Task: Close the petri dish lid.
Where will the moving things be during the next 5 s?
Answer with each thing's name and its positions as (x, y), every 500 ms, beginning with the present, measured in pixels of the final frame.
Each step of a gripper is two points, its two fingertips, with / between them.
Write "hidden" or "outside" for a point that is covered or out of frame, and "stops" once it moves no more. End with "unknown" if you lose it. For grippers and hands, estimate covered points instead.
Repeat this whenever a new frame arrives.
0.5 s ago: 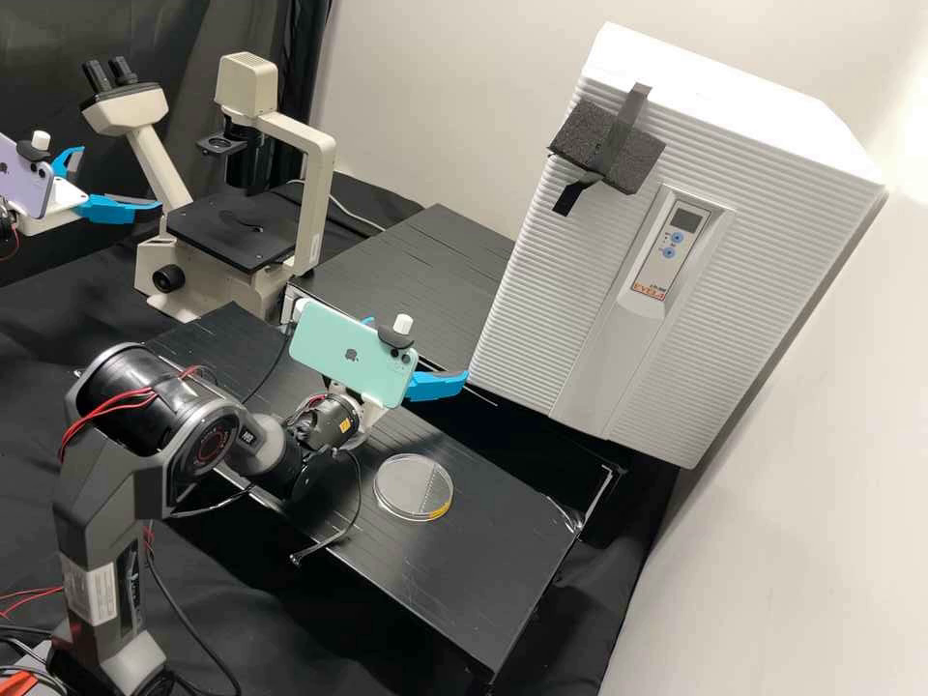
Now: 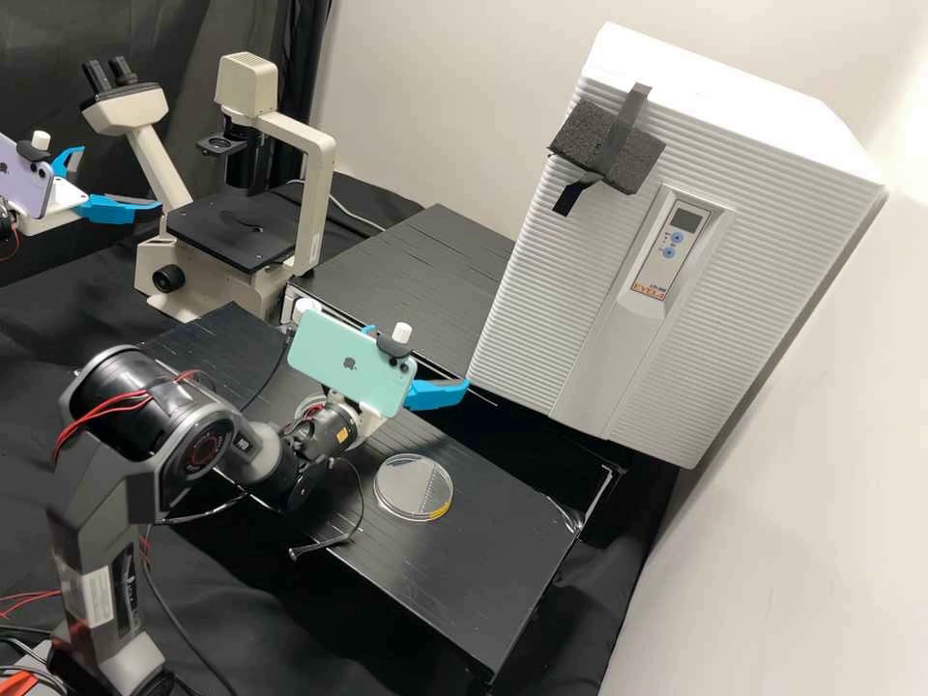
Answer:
robot's right gripper: (472, 395)/(380, 338) (483, 458)/(394, 382) (478, 514)/(393, 428) (474, 515)/(386, 433) (472, 514)/(381, 436) (460, 508)/(364, 436) (464, 524)/(370, 448) (464, 526)/(372, 450) (459, 517)/(386, 456) (459, 511)/(386, 451) (458, 504)/(383, 445)

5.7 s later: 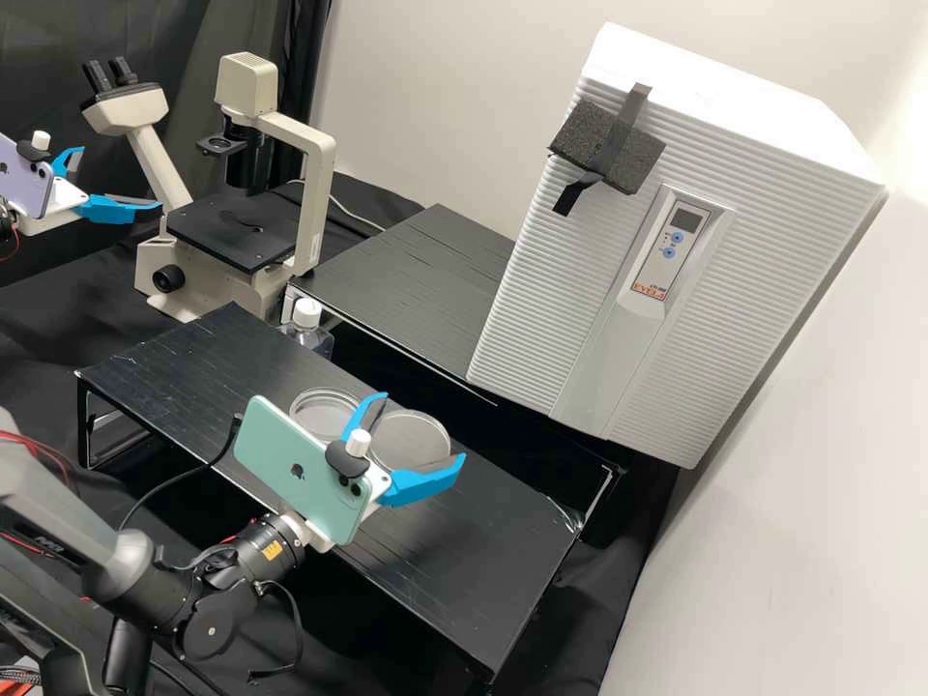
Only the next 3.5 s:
clear petri dish lid: (410, 444) (349, 407) (324, 406) (320, 404) (323, 408) stops
robot's right gripper: (457, 471)/(378, 407) (398, 415)/(313, 366) (372, 418)/(291, 370) (375, 418)/(294, 371) (388, 430)/(288, 371) (381, 429)/(280, 371) (385, 427)/(284, 362) (385, 436)/(287, 359)

